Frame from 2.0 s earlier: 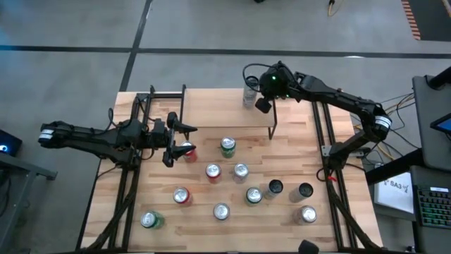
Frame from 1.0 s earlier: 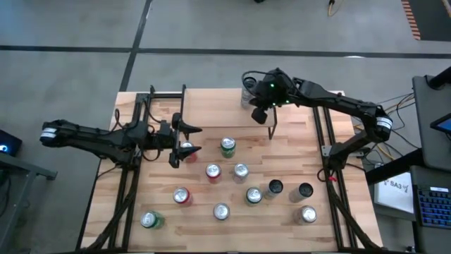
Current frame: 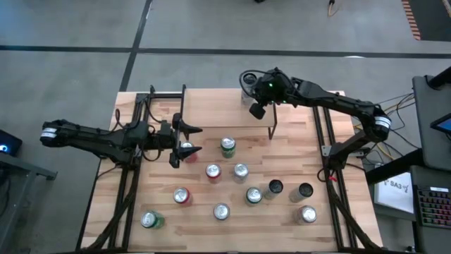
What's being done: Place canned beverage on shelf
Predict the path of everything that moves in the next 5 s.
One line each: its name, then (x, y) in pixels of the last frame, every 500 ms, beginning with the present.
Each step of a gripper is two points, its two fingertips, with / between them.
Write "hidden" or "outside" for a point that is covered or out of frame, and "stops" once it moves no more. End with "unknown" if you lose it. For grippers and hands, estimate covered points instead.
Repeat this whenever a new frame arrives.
red soda can: (214, 174) (214, 174) (214, 174) (214, 174) (214, 174) (214, 174) (214, 174) (214, 173) (211, 156) (209, 130) (209, 117)
robot's left gripper: (202, 130)/(202, 147) (206, 133)/(205, 148) (217, 142)/(216, 157) (215, 157)/(213, 173) (216, 158)/(214, 177) (217, 163)/(215, 182) (217, 163)/(216, 180) (216, 163)/(216, 177) (215, 144)/(218, 158) (205, 113)/(213, 124) (203, 105)/(212, 115)
robot's right gripper: (251, 95)/(251, 95) (253, 109)/(253, 109) (253, 142)/(253, 142) (258, 158)/(258, 158) stops

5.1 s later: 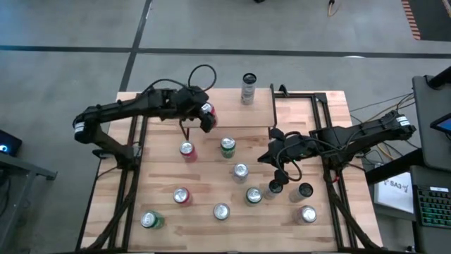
robot's left gripper: (204, 105)/(214, 114) (203, 101)/(213, 110) (204, 99)/(214, 108) (203, 98)/(214, 108) (202, 96)/(213, 107) (209, 99)/(218, 114) (206, 117)/(211, 131) (195, 115)/(198, 122) (192, 101)/(192, 101) (196, 97)/(196, 97) (198, 95)/(198, 95)
robot's right gripper: (257, 162)/(257, 162) (258, 162)/(258, 162) (258, 162)/(258, 162) (258, 162)/(258, 162) (258, 162)/(258, 162) (254, 161)/(254, 161) (242, 153)/(242, 153) (226, 131)/(226, 131) (215, 119)/(215, 119) (216, 112)/(216, 112) (214, 113)/(214, 113)

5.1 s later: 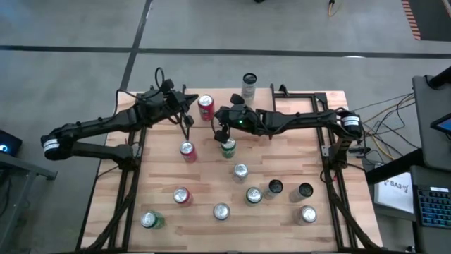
robot's left gripper: (198, 95)/(198, 95) (201, 96)/(201, 96) (201, 97)/(201, 97) (200, 99)/(200, 99) (194, 99)/(194, 99) (199, 110)/(199, 110) (189, 108)/(189, 108) (187, 108)/(187, 108) (187, 108)/(187, 108) (189, 109)/(189, 109) (202, 111)/(202, 111)
robot's right gripper: (213, 113)/(213, 113) (213, 109)/(213, 109) (214, 106)/(214, 106) (214, 104)/(214, 104) (216, 106)/(216, 106) (213, 106)/(213, 106) (213, 101)/(213, 101) (213, 99)/(213, 99) (210, 102)/(210, 102) (214, 98)/(214, 98) (236, 94)/(236, 94)

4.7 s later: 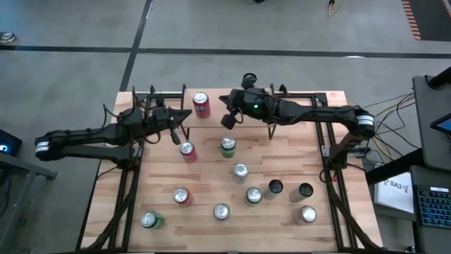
red soda can: (202, 105) (202, 105) (202, 105) (202, 105) (201, 104) (200, 102) (199, 102) (199, 102) (197, 99) stops
robot's left gripper: (192, 111)/(192, 111) (209, 112)/(209, 112) (215, 112)/(215, 112) (210, 106)/(210, 106) (207, 103)/(207, 103) (209, 109)/(209, 109) (211, 114)/(211, 114) (206, 108)/(206, 108) (201, 101)/(201, 101) (203, 117)/(203, 117) (196, 104)/(196, 104)
robot's right gripper: (220, 97)/(220, 97) (241, 94)/(241, 94) (245, 97)/(245, 97) (246, 97)/(246, 97) (246, 97)/(246, 97) (249, 101)/(249, 101) (251, 114)/(251, 114) (258, 121)/(258, 121) stops

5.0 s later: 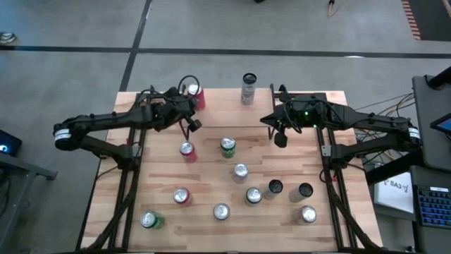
robot's left gripper: (196, 103)/(196, 103) (201, 107)/(201, 107) (203, 104)/(203, 104) (203, 102)/(203, 102) (208, 110)/(208, 110) (204, 109)/(204, 109) (201, 95)/(201, 95) (199, 88)/(199, 88) stops
robot's right gripper: (259, 121)/(259, 121) (259, 121)/(259, 121) (259, 120)/(259, 120) (259, 120)/(259, 120) (255, 121)/(255, 121) (248, 124)/(248, 124) stops

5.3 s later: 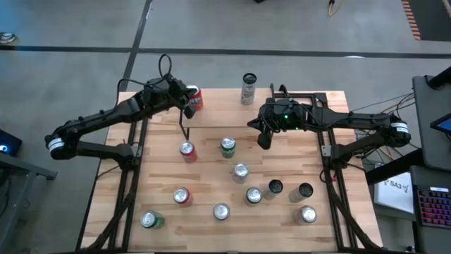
robot's left gripper: (197, 90)/(197, 90) (197, 95)/(197, 95) (199, 110)/(199, 110) (198, 103)/(198, 103) (198, 98)/(198, 98) (201, 112)/(201, 112) (204, 135)/(204, 135) (195, 115)/(195, 115) (195, 106)/(195, 106) (195, 96)/(195, 96) (195, 95)/(195, 95)
robot's right gripper: (247, 124)/(247, 124) (246, 124)/(246, 124) (246, 124)/(246, 124) (246, 124)/(246, 124) (246, 124)/(246, 124) (245, 129)/(245, 129) (245, 146)/(245, 146) (249, 170)/(249, 170) (250, 168)/(250, 168) (249, 164)/(249, 164) (249, 164)/(249, 164)

